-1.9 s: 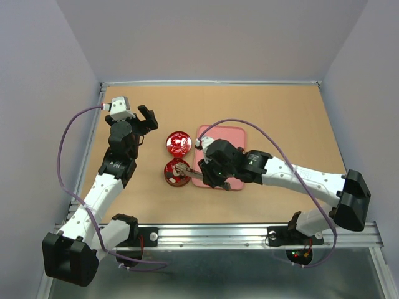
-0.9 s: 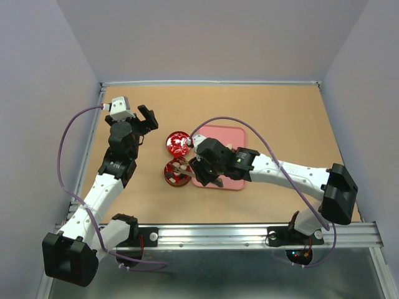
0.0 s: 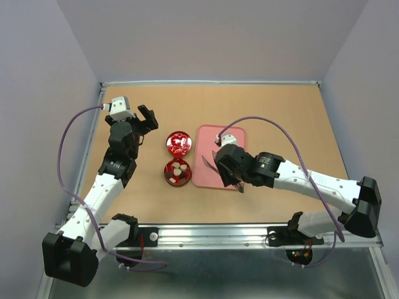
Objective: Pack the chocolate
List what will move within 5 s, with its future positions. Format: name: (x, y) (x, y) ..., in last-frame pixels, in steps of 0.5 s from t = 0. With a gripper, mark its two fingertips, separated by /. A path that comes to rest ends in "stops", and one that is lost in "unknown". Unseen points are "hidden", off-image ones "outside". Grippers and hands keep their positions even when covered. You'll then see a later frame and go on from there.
metal tongs: (222, 171) (236, 183) (235, 185) (236, 186) (233, 184) (223, 175) (207, 174) (193, 175) (190, 174) (191, 175) (197, 164)
brown round chocolate: hidden (223, 170) (223, 170) (223, 170) hidden (200, 154) (187, 158) (172, 163) (170, 163) (171, 166) (170, 168)
robot's right gripper: (223, 177)/(231, 173) (235, 186)/(244, 183) (235, 190)/(244, 186) (236, 191)/(245, 188) (234, 189)/(241, 186) (229, 181)/(233, 179) (205, 176)/(209, 173) (198, 181)/(201, 178) (194, 180)/(198, 176) (193, 180)/(199, 175) (197, 169)/(203, 165)

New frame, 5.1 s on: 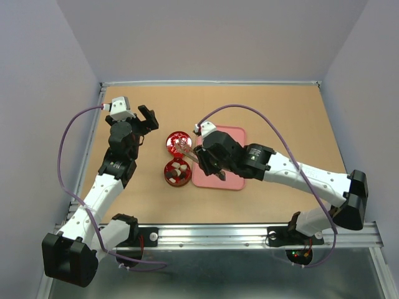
metal tongs: (199, 159) (231, 170) (241, 176) (240, 177) (237, 177) (235, 178) (219, 171) (204, 172) (199, 174) (200, 174) (206, 169)
dark chocolate piece: hidden hidden (228, 166) (228, 166) hidden hidden (195, 154) (185, 161) (180, 164) (181, 167) (183, 170)
robot's right gripper: (200, 164)/(206, 160) (231, 177)/(238, 175) (240, 182)/(248, 180) (238, 183)/(247, 181) (235, 183)/(244, 181) (236, 183)/(242, 182) (225, 179)/(231, 176) (203, 178)/(208, 175) (203, 179)/(207, 176) (202, 180)/(209, 176) (204, 177)/(211, 172)

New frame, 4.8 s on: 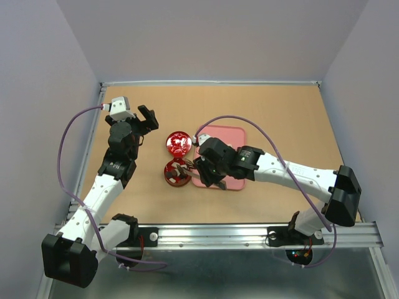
metal tongs: (201, 174) (212, 163) (238, 179) (240, 179) (242, 180) (240, 178) (230, 174) (206, 169) (195, 171) (199, 168) (209, 161)
white square chocolate: hidden hidden hidden hidden hidden hidden (217, 159) (189, 156) (176, 162) (172, 165) (171, 167)
robot's right gripper: (202, 180)/(209, 175) (212, 169)/(220, 165) (237, 183)/(246, 181) (245, 186)/(256, 184) (242, 185)/(253, 183) (245, 184)/(249, 183) (232, 177)/(237, 176) (205, 174)/(209, 172) (196, 175)/(200, 172) (193, 179)/(202, 172) (199, 165)/(208, 159)

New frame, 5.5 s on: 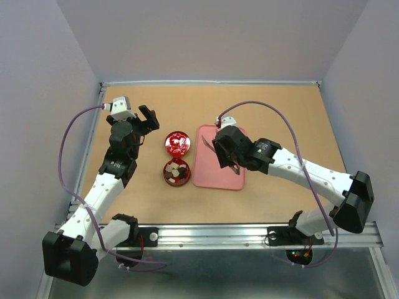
metal tongs: (221, 153) (233, 164) (239, 171) (237, 173) (229, 176) (222, 178) (212, 181) (202, 185) (200, 186) (198, 186) (201, 175)
dark square chocolate: hidden hidden (229, 159) (224, 160) (213, 163) (203, 166) (191, 170) (181, 175) (180, 176) (177, 177) (176, 178)
robot's right gripper: (220, 158)/(231, 154) (235, 171)/(246, 168) (238, 176)/(248, 174) (238, 178)/(245, 176) (238, 178)/(245, 176) (231, 176)/(236, 174) (214, 189)/(219, 185) (205, 189)/(209, 185) (203, 190)/(207, 186) (201, 190)/(206, 185) (202, 185)/(209, 178)

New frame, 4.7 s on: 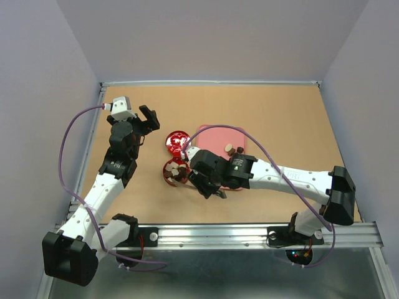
metal tongs: (198, 186) (203, 169) (221, 156) (235, 160) (246, 164) (247, 166) (247, 168) (247, 165) (247, 164) (233, 149) (214, 161)
dark ridged chocolate: (240, 150) (240, 150) hidden hidden hidden hidden hidden hidden hidden (219, 130) (197, 146)
robot's right gripper: (200, 191)/(207, 184) (204, 175)/(211, 169) (221, 162)/(229, 159) (237, 162)/(246, 160) (245, 167)/(254, 165) (247, 169)/(254, 168) (247, 170)/(254, 169) (246, 167)/(254, 166) (246, 166)/(252, 165) (235, 152)/(240, 150) (207, 175)/(212, 172)

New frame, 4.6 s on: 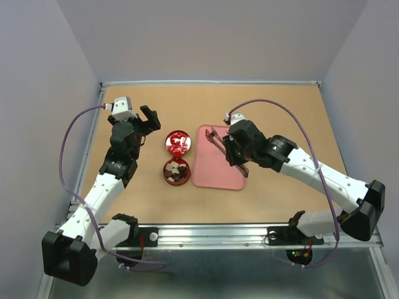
metal tongs: (226, 151) (211, 163) (199, 173) (198, 174) (196, 170) (202, 154) (225, 158) (238, 162) stops
dark ridged chocolate: (211, 134) (193, 149) (178, 161) stops
robot's right gripper: (228, 157)/(233, 155) (206, 177)/(211, 173) (202, 178)/(206, 174) (201, 179)/(206, 175) (196, 175)/(204, 168) (202, 157)/(212, 151) (229, 165)/(239, 162) (237, 166)/(247, 164) (237, 165)/(247, 162) (240, 169)/(248, 166) (240, 166)/(247, 164)

